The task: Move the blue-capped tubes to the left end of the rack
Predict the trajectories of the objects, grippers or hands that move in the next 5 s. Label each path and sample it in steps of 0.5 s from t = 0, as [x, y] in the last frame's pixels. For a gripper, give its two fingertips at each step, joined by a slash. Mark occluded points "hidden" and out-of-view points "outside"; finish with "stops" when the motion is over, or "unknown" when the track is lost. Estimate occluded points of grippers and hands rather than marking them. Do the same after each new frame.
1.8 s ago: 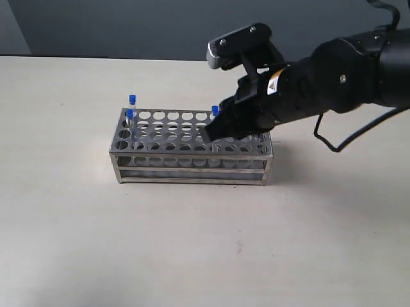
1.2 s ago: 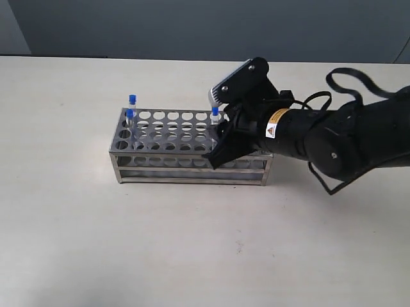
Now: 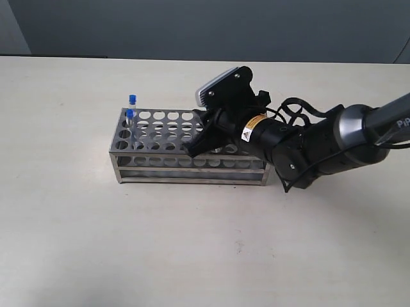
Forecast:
blue-capped test tube: [215, 130] [213, 123] [215, 106] hidden [120, 111] [120, 113] [120, 113] hidden hidden hidden [130, 120]
robot's right gripper: [197, 115]/[209, 107] [201, 115]/[207, 111] [201, 79]/[208, 75] [191, 52]/[199, 48] [90, 65]/[98, 60] [95, 91]/[103, 87] [92, 89]/[99, 84] [94, 94]/[101, 89] [105, 107]/[112, 103] [104, 103]/[112, 99] [109, 106]/[116, 102]

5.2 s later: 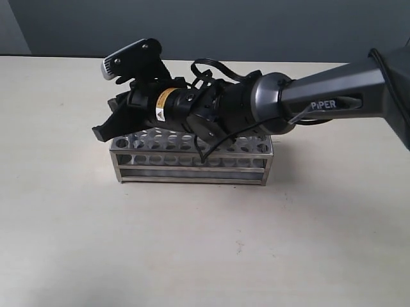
blue-capped test tube: [130, 120] [131, 119] [129, 117] hidden hidden [130, 133] stops
robot's right gripper: [115, 106]/[122, 102] [115, 101]/[122, 97] [104, 102]/[111, 97] [112, 112]/[119, 108] [116, 127]/[130, 119] [110, 99]/[132, 86] [201, 60]/[223, 47] [259, 116]/[280, 100] [259, 118]/[279, 107] [249, 107]/[268, 97] [253, 104]/[262, 100]

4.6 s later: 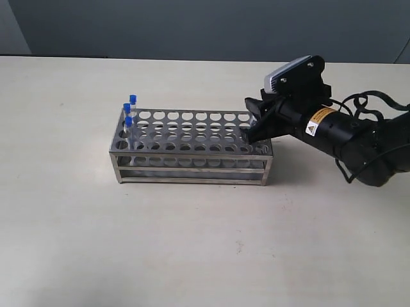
robot's right gripper: [249, 103]/[265, 94] [253, 113]/[265, 107] [254, 114]/[263, 110] [256, 112]/[256, 112] [251, 111]/[257, 108] [248, 113]/[249, 113] [232, 99]/[232, 99] [240, 81]/[240, 80] [249, 61]/[249, 61] [246, 116]/[268, 103] [252, 120]/[264, 113]

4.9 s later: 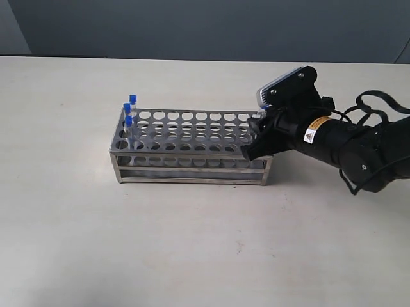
blue-capped test tube: [259, 122] hidden [259, 120] [257, 118] [255, 117] [253, 114] [253, 93] [257, 65] [166, 77] [115, 114] [105, 119]
robot's right gripper: [251, 123]/[268, 112] [254, 120]/[267, 113] [260, 115]/[274, 111] [254, 114]/[266, 109] [254, 111]/[263, 108] [248, 107]/[256, 104] [249, 75]/[258, 72] [252, 51]/[262, 48] [156, 65]/[165, 61] [88, 101]/[98, 95] [89, 113]/[98, 106]

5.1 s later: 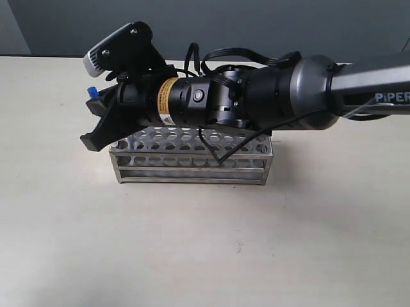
blue-capped test tube: [104, 118] [111, 127] [117, 134] [121, 137] [126, 140] [126, 143] [119, 143] stops
robot's right gripper: [87, 106]/[95, 100] [103, 122]/[110, 115] [102, 123]/[110, 118] [101, 128]/[109, 123] [121, 147]/[129, 141] [125, 142]/[136, 133] [134, 133]/[148, 122] [189, 27]/[189, 27] [311, 49]/[311, 49] [396, 61]/[396, 61] outside

